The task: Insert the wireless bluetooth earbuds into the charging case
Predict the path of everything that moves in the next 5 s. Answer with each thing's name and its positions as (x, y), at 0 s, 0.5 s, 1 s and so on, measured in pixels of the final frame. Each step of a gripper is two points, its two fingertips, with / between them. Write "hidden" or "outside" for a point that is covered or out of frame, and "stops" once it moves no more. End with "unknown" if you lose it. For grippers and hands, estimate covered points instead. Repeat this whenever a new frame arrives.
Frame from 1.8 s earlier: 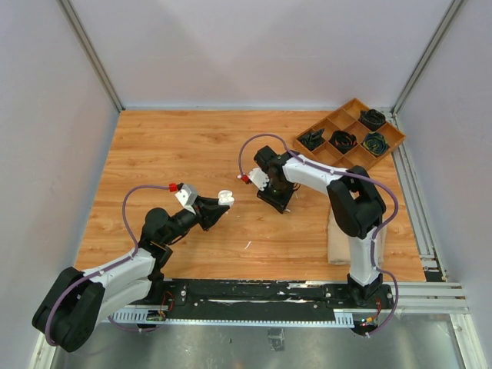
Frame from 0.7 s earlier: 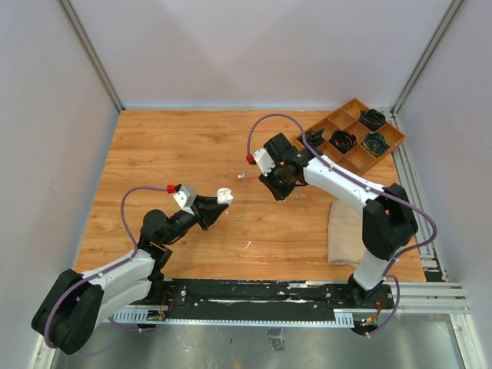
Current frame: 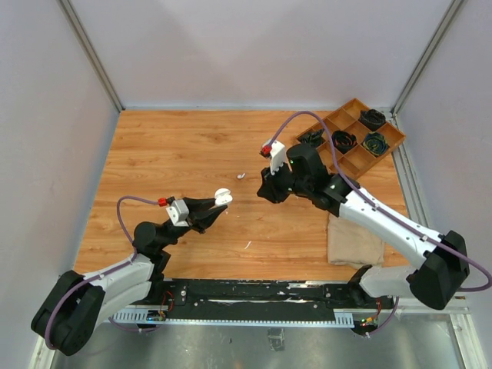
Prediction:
white charging case: (223, 197) (222, 196) (222, 196) (221, 196) (221, 196) (221, 196) (221, 196) (219, 193) (216, 190) (212, 187) (211, 186)
white earbud: hidden hidden hidden hidden hidden hidden (223, 198) (221, 196) (218, 193) (215, 189) (214, 189)
robot's left gripper: (223, 199)/(226, 204) (222, 197)/(225, 203) (222, 198)/(226, 203) (222, 198)/(225, 203) (222, 197)/(225, 203) (222, 197)/(225, 203) (222, 197)/(225, 203) (221, 196)/(224, 202) (214, 190)/(219, 195) stops
robot's right gripper: (258, 193)/(261, 190) (241, 197)/(244, 194) (234, 187)/(237, 184) (224, 193)/(226, 190) (221, 194)/(224, 192) (220, 196)/(224, 192) (220, 197)/(227, 191) (227, 197)/(237, 188) (251, 184)/(263, 173) (240, 183)/(249, 171) (235, 181)/(241, 175)

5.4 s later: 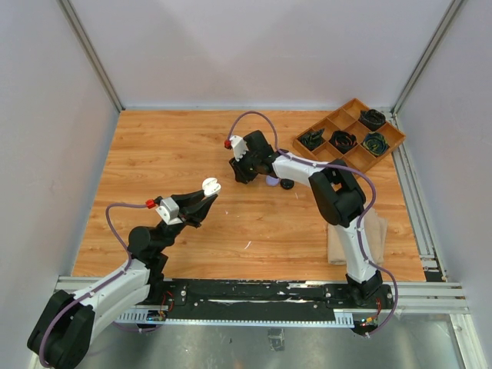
robot's right gripper: (237, 180)/(240, 176) (243, 183)/(246, 181) (266, 207)/(268, 205) (272, 214)/(277, 210) (271, 221)/(278, 216) (274, 221)/(282, 215) (272, 217)/(279, 212) (272, 217)/(278, 213) (273, 216)/(277, 213) (266, 197)/(270, 194) (254, 185)/(257, 183)

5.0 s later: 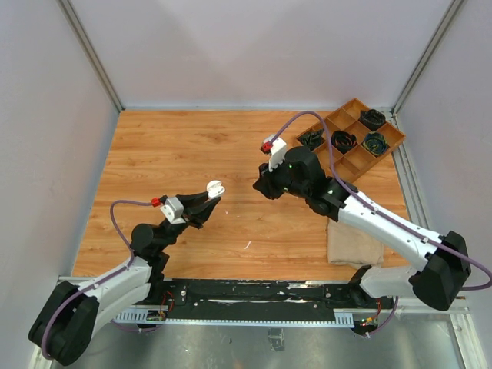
white charging case: (215, 189) (216, 190) (217, 192) (218, 192) (218, 192) (218, 192) (218, 192) (221, 195) (225, 200) stops
white earbud: (218, 191) (218, 193) (218, 195) hidden hidden hidden (221, 195) (224, 198) (227, 202) hidden hidden
white earbud: hidden (234, 187) (220, 190) hidden hidden (218, 192) (218, 194) (220, 198) (224, 203) hidden hidden
robot's left gripper: (216, 191)/(220, 196) (218, 192)/(222, 197) (219, 194)/(223, 199) (219, 194)/(223, 199) (219, 194)/(223, 199) (219, 194)/(223, 199) (219, 194)/(223, 199) (222, 196)/(225, 202) (227, 203)/(229, 209) stops
robot's right gripper: (254, 185)/(257, 183) (228, 186)/(231, 182) (219, 190)/(221, 186) (215, 193)/(217, 189) (216, 194)/(218, 189) (215, 196)/(219, 188) (221, 197)/(226, 185) (229, 206)/(237, 183) (232, 218)/(233, 186) (231, 227)/(228, 196) (232, 226)/(229, 195)

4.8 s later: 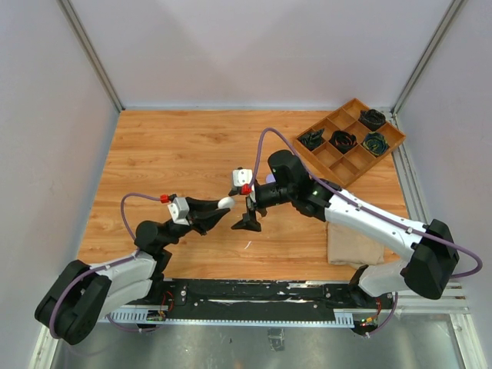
white charging case: (226, 203) (227, 199) (235, 193) (249, 188) (254, 182) stops
robot's left gripper: (226, 202)/(229, 207) (226, 202)/(229, 206) (233, 192)/(236, 194) (250, 191)/(252, 190) (255, 185)/(258, 184) (254, 184)/(262, 180) (250, 183)/(263, 179) (230, 187)/(251, 184) (195, 180)/(219, 175) (155, 178)/(182, 179) (153, 182)/(181, 183)
robot's right gripper: (231, 227)/(228, 196) (238, 213)/(243, 182) (271, 209)/(292, 189) (292, 204)/(319, 192) (294, 202)/(321, 191) (294, 202)/(321, 191) (294, 202)/(322, 191) (298, 199)/(327, 190) (307, 201)/(338, 196) (330, 197)/(363, 193) (329, 196)/(362, 192)

